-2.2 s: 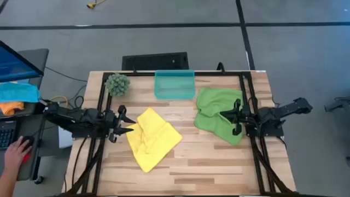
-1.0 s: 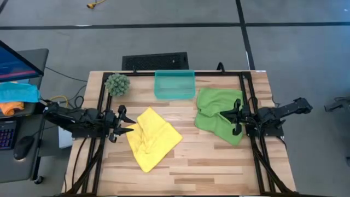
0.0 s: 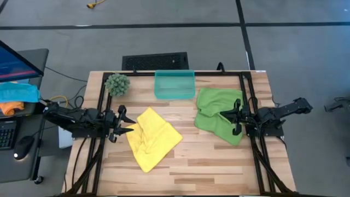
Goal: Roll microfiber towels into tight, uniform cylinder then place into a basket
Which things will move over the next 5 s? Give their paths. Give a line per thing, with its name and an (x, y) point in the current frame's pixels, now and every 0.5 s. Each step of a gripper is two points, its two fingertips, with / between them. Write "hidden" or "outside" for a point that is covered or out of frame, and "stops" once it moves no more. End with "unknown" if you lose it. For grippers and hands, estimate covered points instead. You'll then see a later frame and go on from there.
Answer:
robot's right gripper: (220, 114)/(220, 113) (220, 114)/(220, 113) (220, 114)/(220, 113) (220, 114)/(220, 113) (220, 114)/(220, 113) (220, 114)/(220, 113) (220, 114)/(220, 113) (220, 114)/(220, 113) (222, 111)/(223, 110) (228, 102)/(228, 100) (216, 121)/(216, 119)

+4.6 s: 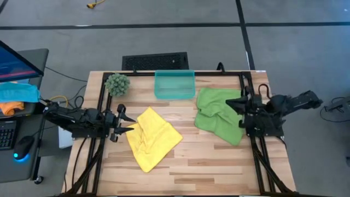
robot's right gripper: (225, 103)/(225, 101) (216, 126)/(216, 125) (227, 135)/(227, 134) (230, 139)/(232, 136) (235, 130)/(237, 126) (231, 129)/(233, 125) (227, 134)/(230, 129) (223, 139)/(225, 134) (227, 143)/(229, 138) (231, 139)/(232, 136) (228, 140)/(228, 139)

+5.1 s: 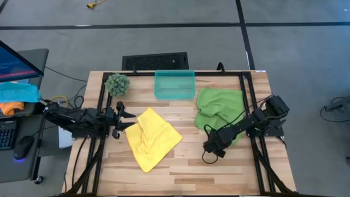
green microfiber towel: (219, 114) (214, 119) (212, 120) (212, 120) (212, 120) (212, 120) (212, 120) (212, 120) (211, 123) (207, 129) (199, 136)
robot's left gripper: (136, 117)/(135, 123) (136, 115)/(135, 121) (144, 116)/(144, 123) (166, 121)/(166, 127) (181, 129)/(179, 135) (183, 127)/(181, 133) (183, 128)/(181, 133) (181, 130)/(180, 132) (179, 132)/(179, 132) (173, 130)/(173, 130) (164, 128)/(164, 129)
robot's right gripper: (225, 141)/(225, 141) (210, 154)/(210, 154) (209, 155)/(209, 155) (211, 155)/(211, 155) (210, 155)/(210, 154) (208, 155)/(208, 155) (208, 156)/(208, 156) (208, 156)/(208, 156) (210, 160)/(210, 160) (202, 165)/(202, 165) (192, 173)/(192, 172)

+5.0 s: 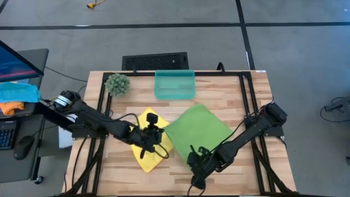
robot's left gripper: (164, 128)/(164, 129) (170, 121)/(170, 121) (182, 113)/(182, 113) (184, 108)/(184, 108) (184, 106)/(184, 106) (184, 105)/(184, 107) (185, 106)/(185, 109) (183, 108)/(184, 111) stops
robot's right gripper: (192, 173)/(192, 172) (203, 159)/(203, 159) (218, 145)/(219, 145) (224, 139)/(225, 139) (225, 140)/(225, 140) (224, 141)/(225, 140) (225, 127)/(226, 127) (221, 129)/(222, 128) (215, 129)/(219, 126) (216, 131)/(220, 127) (217, 131)/(219, 129)

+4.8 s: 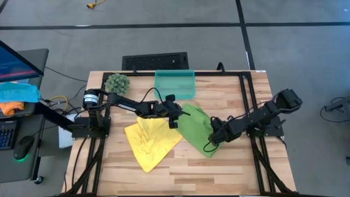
green microfiber towel: (200, 130) (200, 130) (200, 130) (200, 131) (202, 132) (203, 134) (206, 135) stops
robot's left gripper: (183, 109)/(183, 113) (182, 109)/(183, 113) (182, 109)/(183, 113) (182, 109)/(183, 113) (182, 109)/(183, 113) (183, 109)/(183, 113) (183, 110)/(183, 113) (183, 110)/(183, 113) (186, 118)/(185, 121) (190, 119)/(189, 122) (195, 119)/(195, 123)
robot's right gripper: (216, 131)/(220, 128) (216, 131)/(219, 129) (218, 133)/(219, 132) (220, 134)/(221, 133) (227, 140)/(227, 140) (224, 143)/(225, 142) (231, 148)/(231, 148) (230, 148)/(231, 147) (231, 152)/(236, 150) (223, 138)/(228, 135) (222, 127)/(226, 124)

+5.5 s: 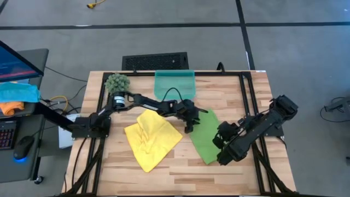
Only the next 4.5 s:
robot's left gripper: (200, 120)/(200, 123) (192, 118)/(193, 120) (193, 123)/(194, 125) (193, 121)/(194, 123) (191, 120)/(192, 122) (186, 119)/(186, 121) (168, 109)/(169, 111) (176, 127)/(176, 129) (181, 127)/(181, 129) (182, 126)/(182, 129)
robot's right gripper: (224, 127)/(228, 124) (216, 141)/(219, 138) (208, 152)/(211, 149) (208, 165)/(210, 161) (207, 159)/(209, 155) (209, 141)/(211, 137) (209, 125)/(212, 122) (203, 123)/(205, 119) (201, 125)/(203, 121) (202, 122)/(204, 119)

